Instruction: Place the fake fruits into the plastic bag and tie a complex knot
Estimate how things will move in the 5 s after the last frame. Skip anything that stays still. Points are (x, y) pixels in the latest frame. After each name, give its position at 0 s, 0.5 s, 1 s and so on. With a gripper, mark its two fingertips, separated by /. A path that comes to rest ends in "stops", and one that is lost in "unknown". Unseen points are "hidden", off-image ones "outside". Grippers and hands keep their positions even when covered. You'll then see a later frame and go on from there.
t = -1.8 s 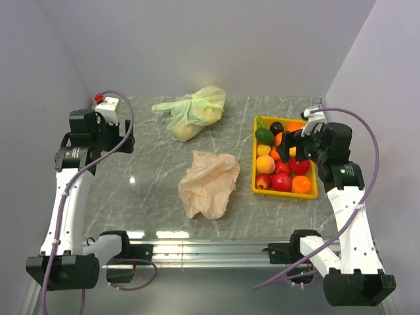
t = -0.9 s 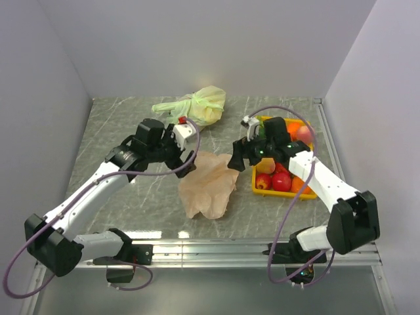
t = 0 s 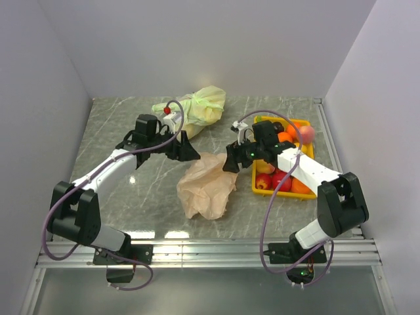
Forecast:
pale orange plastic bag: (207, 184) (196, 178) (193, 170) (193, 167) (190, 159) (188, 150) (200, 164) (194, 158) (187, 155) (181, 160) (190, 165)
robot's left gripper: (190, 153)/(200, 156) (169, 147)/(169, 147) (163, 147)/(163, 147) (166, 151)/(166, 151) (160, 153)/(169, 147) (139, 131)/(157, 151) (144, 136)/(159, 154) (157, 134)/(171, 154) (140, 144)/(140, 144) (129, 135)/(144, 142) (164, 153)/(174, 171)
robot's right gripper: (223, 169)/(233, 162) (225, 165)/(225, 165) (223, 158)/(237, 148) (210, 200)/(220, 183) (197, 173)/(197, 173) (189, 151)/(189, 151) (193, 153)/(193, 153) (191, 152)/(191, 152) (206, 147)/(206, 147) (200, 157)/(200, 157) (195, 142)/(195, 142)

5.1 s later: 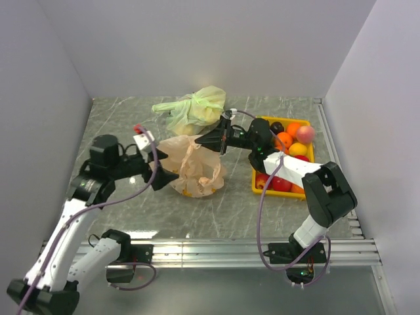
pale orange plastic bag: (192, 166) (187, 164) (178, 171) (184, 164) (185, 165) (189, 168) (181, 174) (176, 178) (174, 182) (179, 177) (184, 171)
robot's left gripper: (168, 156)/(179, 174) (183, 159)/(183, 159) (180, 163)/(180, 163) (163, 145)/(163, 145) (152, 130)/(152, 130) (171, 146)/(171, 146) (181, 126)/(185, 130) (148, 127)/(168, 138) (168, 159)/(184, 176) (173, 169)/(189, 187) (176, 161)/(176, 161)
robot's right gripper: (195, 141)/(195, 141) (196, 147)/(196, 151) (198, 149)/(212, 144) (220, 176)/(220, 176) (218, 191)/(224, 183) (205, 152)/(217, 138) (197, 162)/(197, 162) (198, 162)/(198, 162) (196, 162)/(196, 162) (202, 162)/(202, 162) (209, 161)/(209, 161)

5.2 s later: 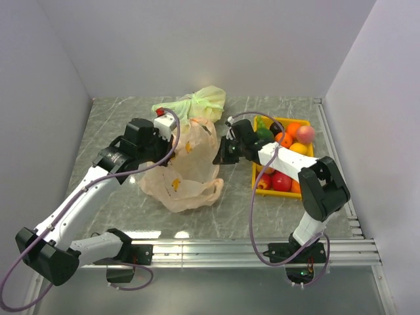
pale orange plastic bag: (186, 169) (190, 168) (193, 167) (195, 167) (193, 169) (203, 162) (205, 164) (200, 168) stops
green avocado: (264, 136) (264, 136) (264, 136) (264, 136) (264, 136) (224, 147) (197, 165) (197, 168) stops
robot's left gripper: (174, 153)/(174, 153) (179, 152)/(179, 152) (183, 150)/(183, 150) (186, 152)/(186, 152) (185, 152)/(185, 152) (192, 144)/(192, 144) (186, 147)/(186, 147) (181, 151)/(181, 151) stops
robot's right gripper: (214, 162)/(214, 162) (212, 150)/(228, 144) (254, 136)/(271, 126) (261, 144)/(274, 131) (261, 141)/(270, 132) (224, 157)/(230, 145) (205, 174)/(218, 162) (219, 181)/(230, 165) (228, 151)/(239, 135) (304, 130)/(324, 122) (299, 134)/(317, 129)

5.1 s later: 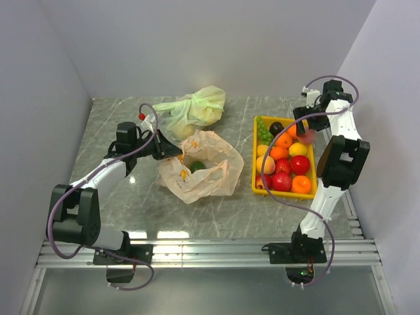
pale orange plastic bag: (201, 167) (201, 167) (201, 169) (200, 171) (199, 171) (199, 171) (199, 171) (198, 173) (196, 175) (198, 170) (198, 170)
green avocado: (198, 168) (198, 168) (197, 168) (196, 169) (196, 169) (196, 169) (196, 169) (195, 169) (192, 169) (190, 163) (190, 163)
pink peach: (306, 135) (301, 131) (249, 155) (205, 177) hidden hidden hidden hidden hidden hidden hidden
glossy red apple: (300, 165) (300, 165) hidden hidden (300, 165) (300, 165) (297, 152) (265, 154) (206, 184) (199, 177) (199, 177)
robot's right gripper: (297, 135)/(315, 131) (296, 134)/(310, 131) (223, 140)/(232, 131) (204, 173)/(214, 160) (279, 147)/(297, 139) (293, 167)/(310, 158) (294, 169)/(308, 161) (242, 144)/(253, 134) (200, 185)/(210, 170) (250, 157)/(264, 148) (276, 183)/(293, 175)

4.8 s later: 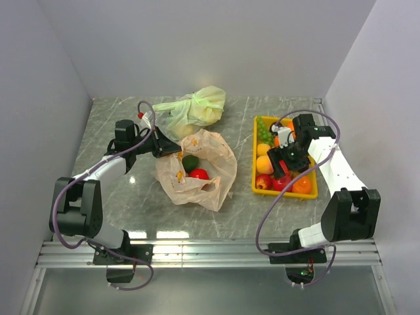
glossy red apple: (199, 177) (199, 177) (199, 177) (199, 177) (199, 177) (199, 177) (199, 178) (200, 179) (207, 185) (202, 186) (202, 186)
speckled red apple: (282, 167) (282, 167) (282, 167) (283, 168) (283, 169) (285, 168) (259, 153) (196, 164) (196, 173) stops
robot's right gripper: (275, 179)/(292, 171) (274, 185)/(290, 178) (269, 161)/(285, 154) (270, 172)/(286, 166) (275, 171)/(290, 167) (280, 169)/(292, 167) (251, 144)/(261, 139) (193, 170)/(205, 160) (241, 137)/(257, 130) (281, 143)/(299, 143) (274, 141)/(293, 141)

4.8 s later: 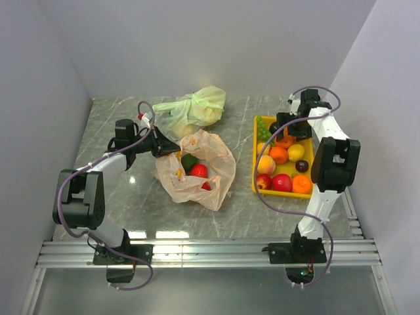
orange: (285, 139) (286, 134) (259, 135) (206, 156) (189, 169) stops
orange: (301, 185) (301, 185) (301, 185) hidden (301, 185) (302, 185) (302, 183) (301, 179) (299, 176) (291, 156) (283, 137)
robot's right gripper: (277, 141)/(295, 141) (276, 142)/(292, 142) (266, 127)/(281, 123) (195, 172)/(205, 161) (195, 162)/(209, 151) (282, 164)/(298, 158) (299, 189)/(316, 183) (298, 184)/(316, 176) (295, 180)/(310, 171) (293, 180)/(307, 172) (283, 141)/(299, 132)

